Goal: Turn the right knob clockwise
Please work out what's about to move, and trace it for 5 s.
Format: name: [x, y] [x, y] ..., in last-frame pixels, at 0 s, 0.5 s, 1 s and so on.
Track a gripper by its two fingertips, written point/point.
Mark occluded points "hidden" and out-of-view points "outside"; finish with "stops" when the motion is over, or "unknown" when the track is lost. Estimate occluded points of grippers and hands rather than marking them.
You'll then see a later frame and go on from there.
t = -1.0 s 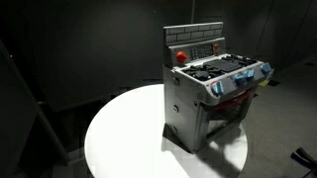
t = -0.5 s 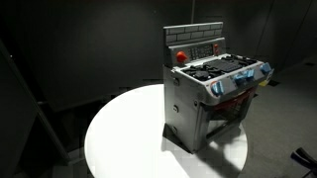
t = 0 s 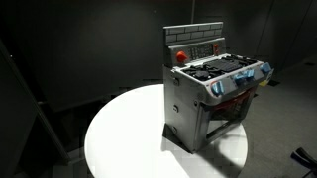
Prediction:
black robot gripper: outside [308, 25]/[315, 28] [295, 30]/[315, 32] [288, 35]/[315, 37] [279, 34]/[304, 35] [270, 39]/[294, 39] [267, 47]/[291, 47] [266, 54]/[289, 54] [265, 59]/[287, 59] [263, 62]/[284, 62] [263, 63]/[283, 64]

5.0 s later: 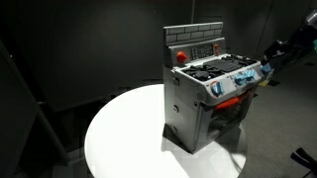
black robot gripper: [263, 63]/[283, 64] [264, 64]/[280, 65] [265, 66]/[271, 68] [266, 66]/[270, 68] [266, 66]/[270, 68] [267, 66]/[270, 69] [267, 65]/[273, 69] [268, 63]/[281, 69] [272, 58]/[294, 67] [283, 52]/[306, 63] [299, 47]/[315, 59]

